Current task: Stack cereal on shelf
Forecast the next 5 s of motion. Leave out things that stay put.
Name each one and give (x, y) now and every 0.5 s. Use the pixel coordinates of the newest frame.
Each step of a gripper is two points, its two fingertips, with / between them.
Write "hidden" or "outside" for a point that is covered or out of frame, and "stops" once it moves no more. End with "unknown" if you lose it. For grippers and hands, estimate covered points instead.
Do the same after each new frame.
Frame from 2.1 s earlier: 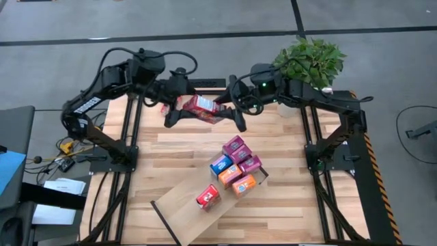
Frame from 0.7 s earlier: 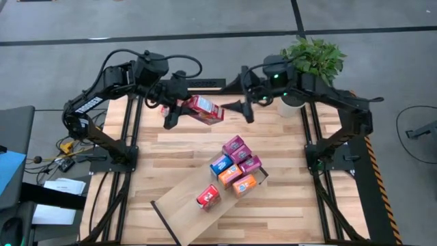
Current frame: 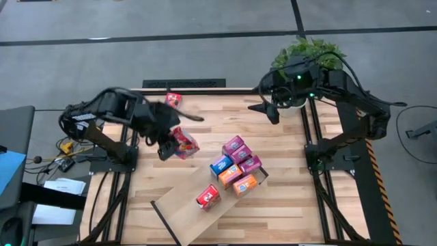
red cereal box: (183, 143) (193, 172) (198, 180) (203, 187) (206, 186) stops
robot's left gripper: (176, 138)/(179, 145) (184, 164)/(189, 171) (190, 175)/(195, 181) (197, 182)/(202, 188) (205, 182)/(210, 188) (206, 179)/(210, 185) (201, 180)/(210, 193) (198, 175)/(208, 188) (182, 186)/(191, 200) (186, 207)/(193, 217) (201, 207)/(202, 207)
robot's right gripper: (247, 109)/(249, 93) (251, 112)/(252, 96) (253, 115)/(254, 99) (253, 117)/(254, 101) stops

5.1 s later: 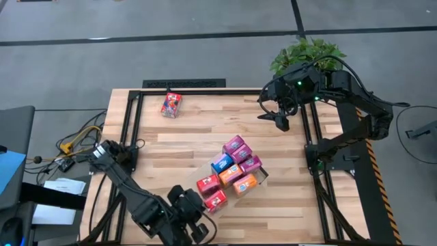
orange cereal box: (245, 185) (245, 185) (246, 185) (244, 185) (241, 186) (238, 186) stops
robot's left gripper: (205, 208)/(205, 209) (208, 205)/(208, 205) (198, 210)/(198, 210) (193, 215)/(193, 215) (193, 215)/(193, 215) (194, 214)/(194, 214) (183, 193)/(184, 194) (174, 112)/(182, 121) (162, 96)/(166, 97) (168, 109)/(168, 109) (168, 110)/(168, 110)
robot's right gripper: (257, 118)/(256, 101) (261, 123)/(260, 107) (275, 158)/(274, 151) (264, 184)/(264, 184) (256, 182)/(256, 182) (250, 181)/(250, 180) (253, 182)/(253, 181) (261, 161)/(262, 155) (265, 124)/(267, 119) (258, 119)/(260, 115) (253, 120)/(255, 116)

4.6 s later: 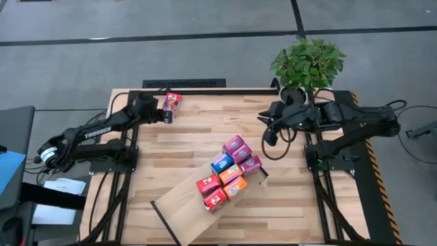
robot's left gripper: (167, 112)/(167, 112) (166, 109)/(166, 109) (169, 115)/(169, 115) (171, 118)/(171, 118) (164, 111)/(164, 111) (162, 109)/(162, 109) (165, 110)/(165, 110) (169, 118)/(169, 118) (170, 112)/(170, 112) (173, 109)/(173, 109) (179, 120)/(179, 120)

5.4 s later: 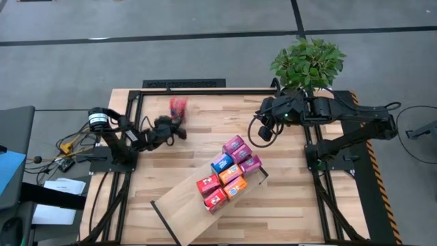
red cereal box: (178, 111) (195, 118) (195, 118) (195, 118) (195, 118) (196, 118) (199, 118) (201, 117) (204, 116) (205, 107) (207, 97)
robot's left gripper: (179, 124)/(179, 124) (180, 127)/(180, 127) (189, 128)/(190, 129) (178, 113)/(184, 119) (186, 108)/(195, 113) (190, 112)/(200, 116) (189, 112)/(199, 115) (191, 116)/(200, 119) (197, 117)/(201, 120) (194, 111)/(197, 114) (203, 92)/(205, 97)
robot's right gripper: (253, 117)/(255, 113) (252, 114)/(254, 110) (255, 106)/(257, 100) (254, 107)/(259, 96) (254, 107)/(259, 96) (256, 109)/(261, 98) (256, 109)/(261, 99) (256, 109)/(261, 99) (255, 112)/(260, 101) (254, 109)/(257, 96) (242, 98)/(244, 84)

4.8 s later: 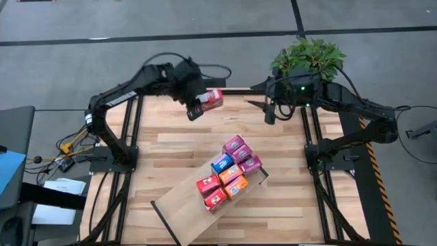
red cereal box: (206, 100) (209, 92) (212, 100) (215, 102) (216, 103) (216, 104) (220, 99) (228, 89) (236, 89) stops
robot's left gripper: (199, 102)/(201, 107) (199, 90)/(201, 96) (204, 98)/(205, 104) (205, 100)/(205, 107) (206, 101)/(207, 108) (207, 103)/(207, 110) (205, 97)/(207, 109) (197, 86)/(199, 101) (211, 83)/(213, 97) (216, 86)/(216, 101) (217, 89)/(217, 103)
robot's right gripper: (247, 102)/(250, 88) (240, 99)/(242, 84) (224, 107)/(226, 86) (222, 113)/(221, 91) (220, 112)/(219, 93) (220, 109)/(219, 97) (222, 107)/(221, 95) (234, 91)/(234, 78) (245, 93)/(245, 80) stops

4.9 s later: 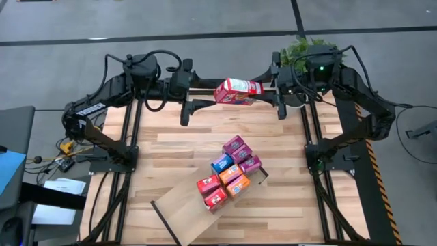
red cereal box: (238, 92) (239, 92) (240, 87) (238, 87) (239, 88) (239, 89) (237, 90) (234, 90) (212, 98) (194, 134) (194, 158)
robot's left gripper: (217, 89)/(217, 103) (220, 89)/(220, 104) (222, 89)/(221, 108) (225, 80)/(228, 103) (227, 77)/(231, 98) (228, 78)/(230, 95) (228, 80)/(230, 93) (228, 83)/(229, 92) (206, 91)/(208, 99) (184, 129)/(188, 135) (189, 153)/(194, 159)
robot's right gripper: (247, 95)/(246, 82) (246, 94)/(245, 81) (248, 90)/(248, 76) (246, 93)/(245, 80) (247, 94)/(246, 81) (247, 95)/(246, 82) (247, 96)/(246, 82) (248, 96)/(247, 80) (277, 83)/(278, 65) (280, 87)/(281, 70) (277, 90)/(278, 74)

